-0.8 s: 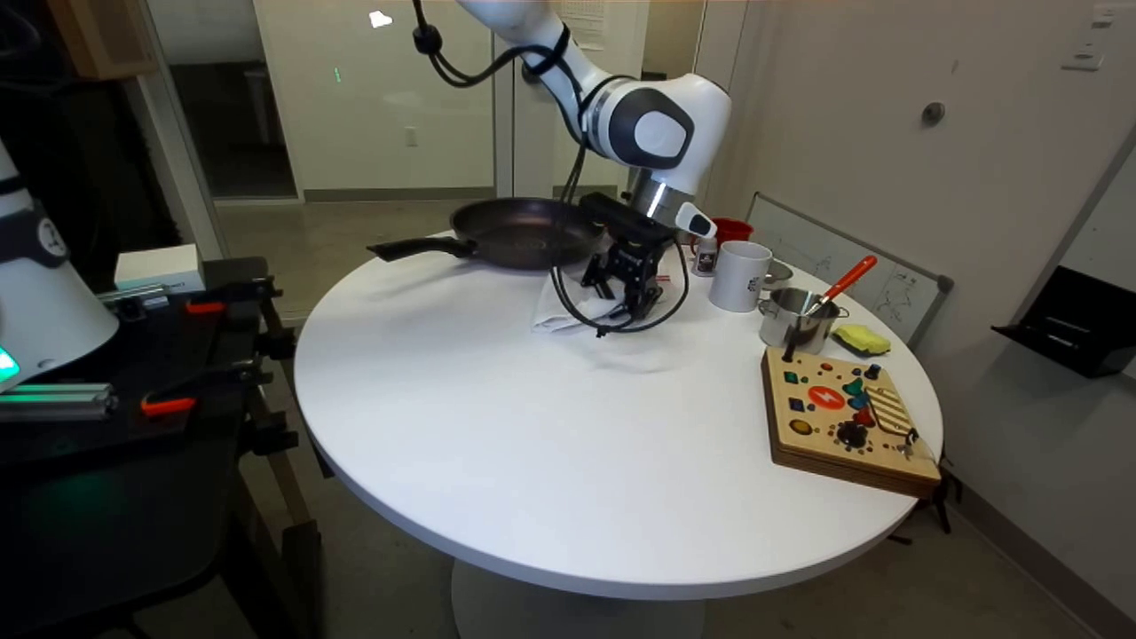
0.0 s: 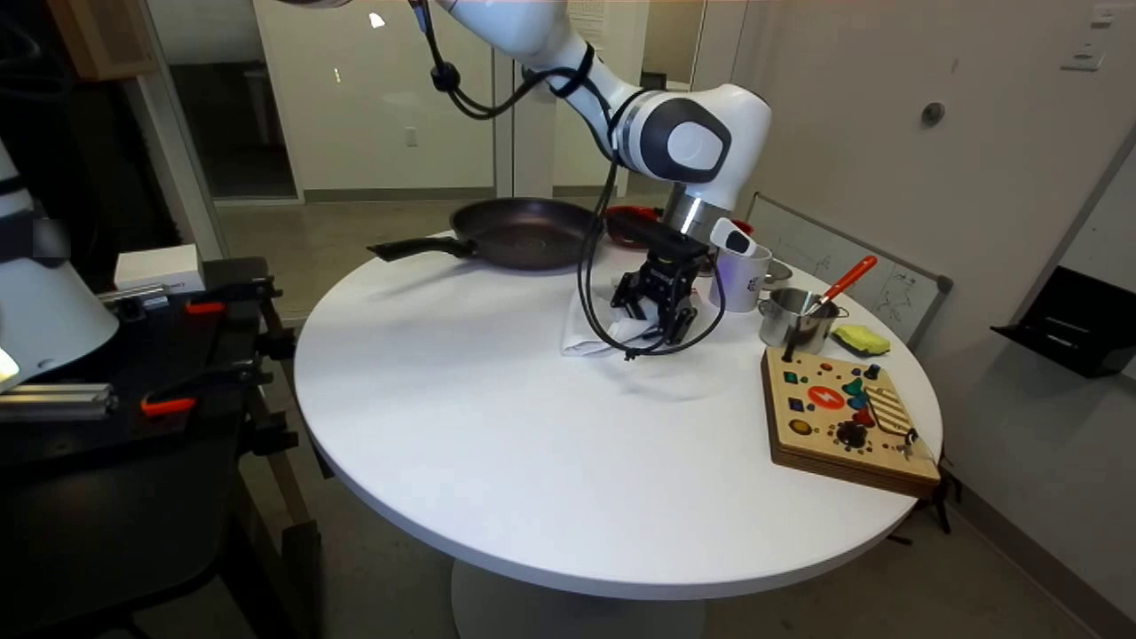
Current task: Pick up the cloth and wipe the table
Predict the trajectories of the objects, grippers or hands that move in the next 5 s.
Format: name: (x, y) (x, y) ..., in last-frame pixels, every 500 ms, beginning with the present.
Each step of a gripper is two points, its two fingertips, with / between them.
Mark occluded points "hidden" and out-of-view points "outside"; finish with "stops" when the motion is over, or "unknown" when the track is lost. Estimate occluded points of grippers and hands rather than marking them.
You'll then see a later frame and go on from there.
white cloth with red stripes: (630, 318) (640, 327) (653, 341) (666, 357) (679, 354) (698, 322) (703, 297) (699, 295) (694, 283) (675, 283) (654, 304)
gripper: (636, 348)/(634, 347) (651, 356)/(650, 355) (663, 371)/(661, 370) (674, 386)/(672, 385) (681, 376)/(681, 376) (700, 305)/(700, 305) (700, 264)/(698, 263) (703, 261)/(701, 260) (702, 244)/(700, 243) (679, 244)/(677, 242) (655, 263)/(649, 259)

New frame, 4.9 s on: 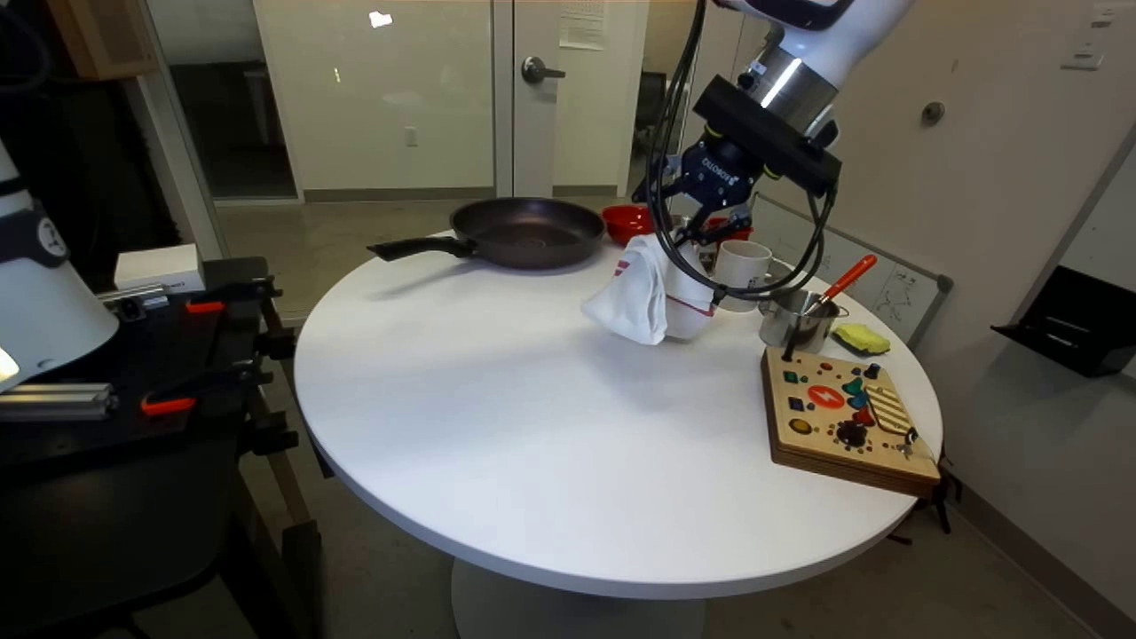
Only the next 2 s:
white cloth with red stripes: (653, 293) (655, 334) (657, 375) stops

